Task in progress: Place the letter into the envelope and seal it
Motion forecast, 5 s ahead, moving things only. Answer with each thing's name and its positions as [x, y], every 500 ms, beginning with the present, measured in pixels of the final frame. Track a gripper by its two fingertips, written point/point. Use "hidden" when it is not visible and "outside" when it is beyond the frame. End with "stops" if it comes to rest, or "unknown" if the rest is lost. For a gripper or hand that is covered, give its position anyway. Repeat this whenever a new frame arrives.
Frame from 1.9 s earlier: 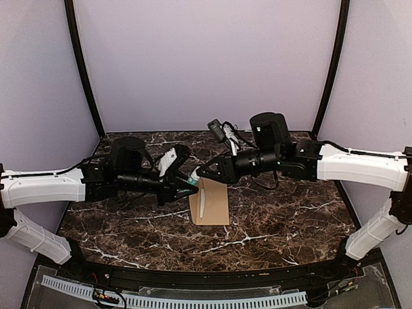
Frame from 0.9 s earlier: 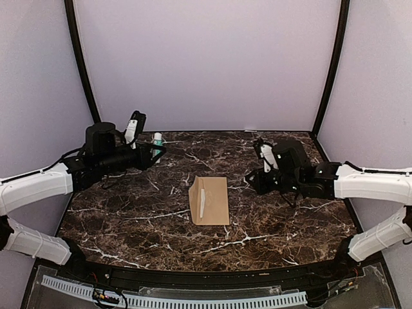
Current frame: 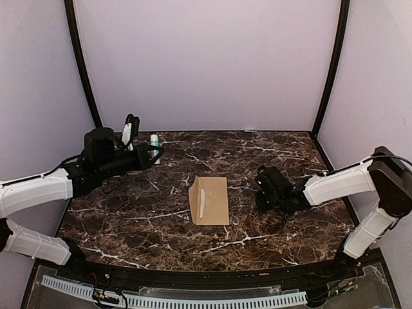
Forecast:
green and white glue stick: [155, 149] [155, 149] [161, 146] [172, 142] [179, 141] [180, 142] [181, 142] [182, 146] stops
robot's left gripper: [159, 151]/[163, 150] [160, 150]/[163, 149] [169, 147]/[170, 147] [188, 142]/[187, 144] [188, 141]/[187, 143] [190, 144]/[189, 146] [192, 144]/[191, 149] [183, 137]/[183, 141] [186, 142]/[186, 143] [183, 138]/[185, 139] [180, 139]/[183, 140]
robot's right gripper: [259, 198]/[267, 196] [254, 194]/[271, 190] [231, 153]/[248, 151] [177, 164]/[182, 159] [175, 164]/[178, 161] [176, 164]/[177, 162] [176, 163]/[178, 162] [178, 167]/[179, 166] [178, 170]/[180, 169] [177, 162]/[181, 160] [176, 161]/[181, 160]

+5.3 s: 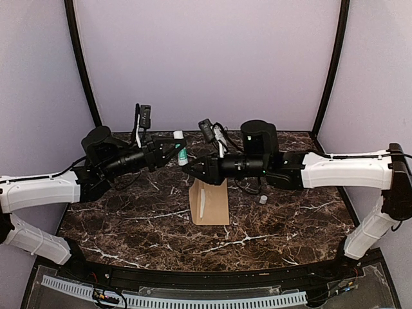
green and white glue stick: [181, 148] [180, 158] [175, 152] [171, 146] [171, 147] [175, 147] [177, 148] [176, 149] [174, 148] [171, 147] [169, 146]
robot's left gripper: [183, 142]/[185, 143] [184, 150]/[183, 152] [170, 137]/[173, 136] [171, 140]/[174, 139] [172, 141]/[176, 140] [173, 141]/[176, 140] [178, 139]/[179, 139] [178, 141]/[176, 144] [175, 135]/[177, 135] [171, 143]/[174, 142] [169, 142]/[173, 141]
robot's right gripper: [184, 167]/[187, 166] [193, 150]/[193, 148] [181, 147]/[199, 143] [168, 164]/[182, 158] [167, 162]/[176, 158] [170, 161]/[176, 159] [174, 162]/[177, 160] [175, 166]/[175, 165] [191, 141]/[199, 136] [165, 170]/[179, 162] [163, 168]/[174, 162]

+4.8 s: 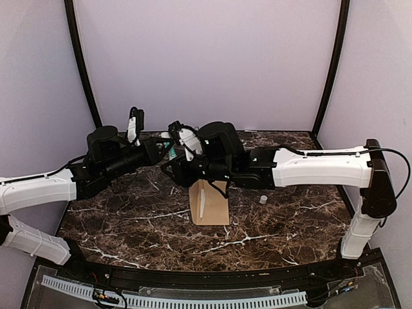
robot's left gripper: [169, 143]/[173, 142] [167, 139]/[170, 138] [169, 139]/[173, 138] [170, 139]/[174, 138] [175, 141]/[177, 141] [175, 138]/[173, 141] [177, 141]/[175, 144] [164, 134]/[166, 135] [165, 140]/[168, 140] stops
robot's right gripper: [162, 168]/[173, 162] [170, 170]/[183, 164] [169, 165]/[181, 159] [169, 159]/[175, 157] [172, 163]/[176, 160] [170, 164]/[171, 161] [176, 167]/[176, 164] [178, 156]/[192, 149] [159, 166]/[173, 156] [163, 162]/[173, 156] [165, 159]/[170, 155]

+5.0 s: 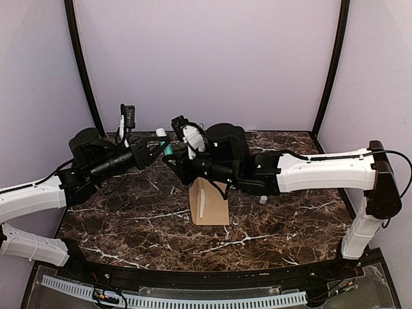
green and white glue stick: [165, 144] [169, 149] [171, 151] [171, 146] [169, 143] [172, 144] [175, 144] [177, 144] [178, 143] [178, 143] [174, 143]
robot's left gripper: [167, 139]/[169, 140] [171, 142]/[173, 144] [172, 146]/[170, 149] [168, 136]/[167, 138] [166, 137]/[168, 137] [170, 139]/[172, 138] [173, 139]/[175, 139] [176, 140]/[178, 139] [177, 139]/[179, 139] [178, 138]/[178, 138] [174, 139]/[174, 140]
robot's right gripper: [165, 159]/[170, 155] [169, 163]/[173, 160] [174, 167]/[173, 164] [179, 157]/[178, 153] [175, 159]/[188, 148] [166, 171]/[178, 160] [170, 165]/[179, 157] [172, 162]/[183, 154] [176, 159]/[181, 155] [171, 162]/[175, 158] [172, 168]/[179, 157]

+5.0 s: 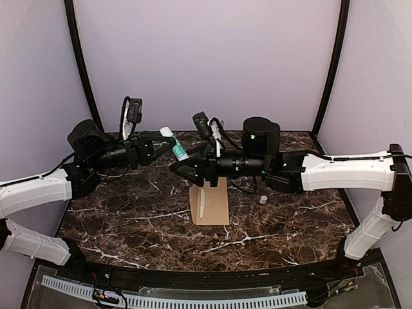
green and white glue stick: [175, 144] [165, 137] [164, 133] [166, 133] [168, 133] [186, 130] [194, 168] [192, 184] stops
robot's left gripper: [175, 139]/[175, 141] [164, 131]/[164, 132] [164, 128]/[164, 129] [165, 128]/[164, 129] [166, 129]/[164, 131] [157, 133]/[162, 136] [165, 121]/[168, 137] [189, 158]/[183, 169] [196, 177]/[189, 185] [194, 181]/[190, 186] [194, 182]/[192, 186]
robot's right gripper: [171, 168]/[177, 159] [185, 147]/[192, 141] [174, 143]/[177, 140] [168, 143]/[170, 142] [170, 143]/[172, 141] [192, 139]/[195, 137] [201, 175]/[204, 172] [202, 188]/[203, 186] stops

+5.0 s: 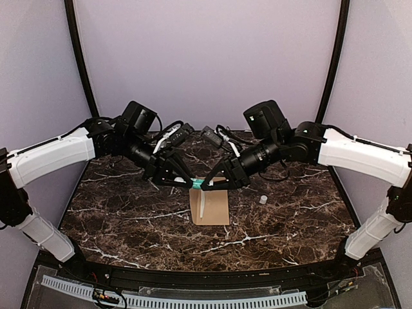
green and white glue stick: [194, 183] [195, 174] [193, 150] [192, 139] [192, 140] [197, 135] [214, 144] [210, 178] [212, 186] stops
robot's left gripper: [194, 182]/[192, 186] [195, 175]/[192, 179] [191, 143]/[190, 146] [191, 140]/[190, 143] [192, 140]/[190, 143] [193, 137]/[190, 147] [157, 124]/[164, 130] [170, 184]/[181, 180] [183, 195]/[194, 191] [190, 197]/[196, 196] [192, 196]/[192, 196]
robot's right gripper: [203, 187]/[204, 185] [216, 164]/[222, 155] [205, 148]/[208, 146] [198, 138]/[199, 137] [192, 132]/[193, 131] [196, 127]/[197, 126] [217, 128]/[221, 127] [207, 170]/[212, 169] [211, 180]/[216, 179] [208, 183]/[213, 182] [206, 178]/[211, 177]

